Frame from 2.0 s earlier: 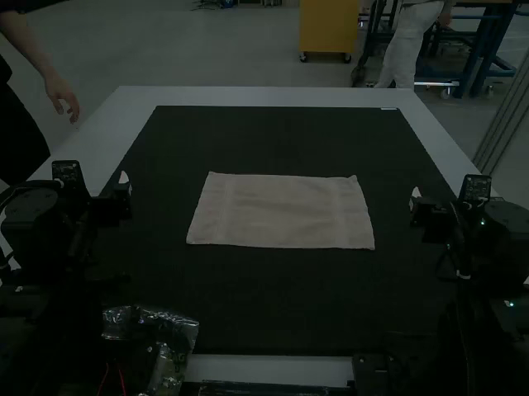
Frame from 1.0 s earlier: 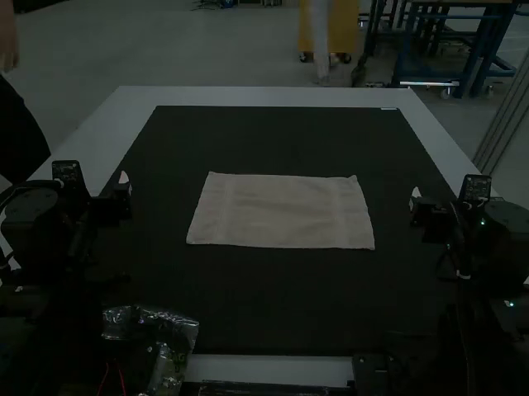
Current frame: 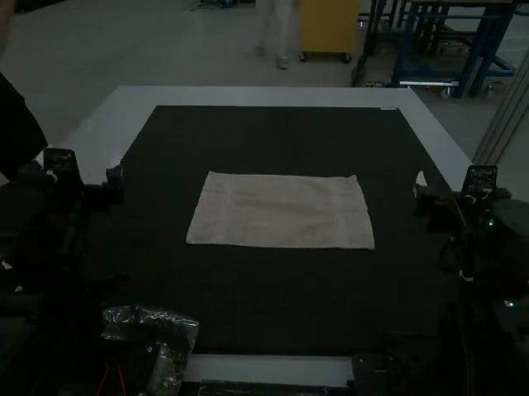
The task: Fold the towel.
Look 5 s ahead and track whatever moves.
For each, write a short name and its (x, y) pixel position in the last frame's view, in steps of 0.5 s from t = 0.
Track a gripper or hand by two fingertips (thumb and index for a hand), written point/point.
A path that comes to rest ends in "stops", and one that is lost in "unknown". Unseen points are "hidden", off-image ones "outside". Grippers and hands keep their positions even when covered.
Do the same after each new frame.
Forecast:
human hand: (1, 54)/(2, 59) (13, 58)/(17, 64) (23, 60)/(24, 68) (21, 63)/(21, 71) (24, 63)/(23, 72) (21, 63)/(21, 71) (19, 62)/(20, 70) (19, 64)/(19, 73) stops
robot's left gripper: (52, 156)/(110, 156) (56, 126)/(118, 135) (116, 125)/(157, 127) (143, 164)/(179, 166) (161, 184)/(193, 187) (170, 185)/(200, 188) (177, 187)/(206, 189) (184, 181)/(212, 184) (188, 186)/(214, 189) (191, 189)/(208, 192) (203, 190)/(203, 190)
robot's right gripper: (422, 174)/(475, 171) (433, 144)/(495, 131) (421, 103)/(469, 104) (421, 143)/(465, 147) (384, 178)/(420, 180) (360, 190)/(391, 190) (349, 192)/(378, 192) (345, 187)/(373, 187) (343, 185)/(371, 184) (348, 187)/(367, 185) (358, 187)/(358, 187)

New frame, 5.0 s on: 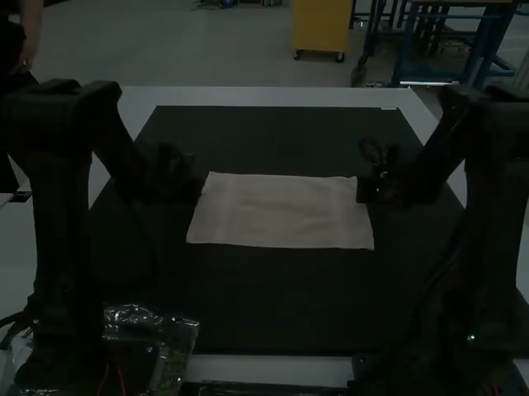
beige towel: (281, 211) (279, 211) (278, 215) (278, 219) (277, 227) (277, 231) (277, 231) (277, 230) (276, 229) (273, 226) (263, 226)
robot's left gripper: (203, 190)/(203, 190) (197, 179)/(197, 179) (192, 189)/(192, 189) (185, 192)/(185, 192) (179, 204)/(179, 204) (152, 200)/(185, 204) (141, 186)/(175, 186) (142, 187)/(176, 185) (143, 183)/(176, 181) (145, 188)/(178, 186) (147, 191)/(179, 190)
robot's right gripper: (358, 187)/(358, 187) (359, 176)/(359, 176) (365, 187)/(365, 187) (372, 189)/(372, 189) (373, 207)/(373, 207) (362, 215)/(391, 218) (344, 221)/(371, 221) (351, 224)/(368, 224) (373, 207)/(373, 207) (336, 200)/(336, 200) (282, 206)/(282, 206)

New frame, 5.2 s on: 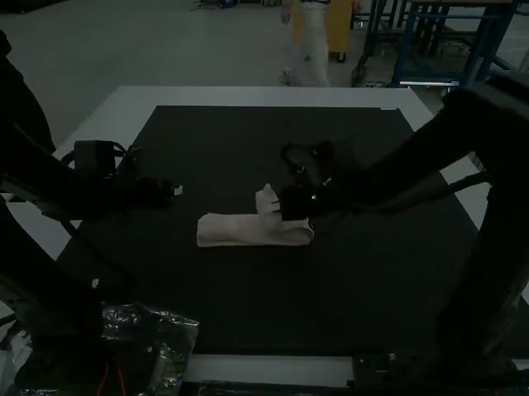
beige towel: (256, 226) (247, 225) stops
robot's left gripper: (146, 189)/(179, 188) (143, 187)/(176, 186) (122, 185)/(156, 182) (119, 186)/(154, 182) (121, 186)/(155, 182) (121, 186)/(155, 181) (131, 179)/(164, 174) (156, 112)/(190, 109) (98, 72)/(144, 71) (38, 79)/(99, 82) (78, 125)/(137, 138)
robot's right gripper: (266, 207)/(266, 207) (236, 203)/(236, 203) (199, 201)/(219, 198) (214, 175)/(214, 175) (224, 202)/(224, 202) (229, 225)/(229, 225) (242, 182)/(242, 182) (320, 42)/(344, 45) (442, 20)/(496, 5) (509, 13)/outside (446, 134)/(509, 129)

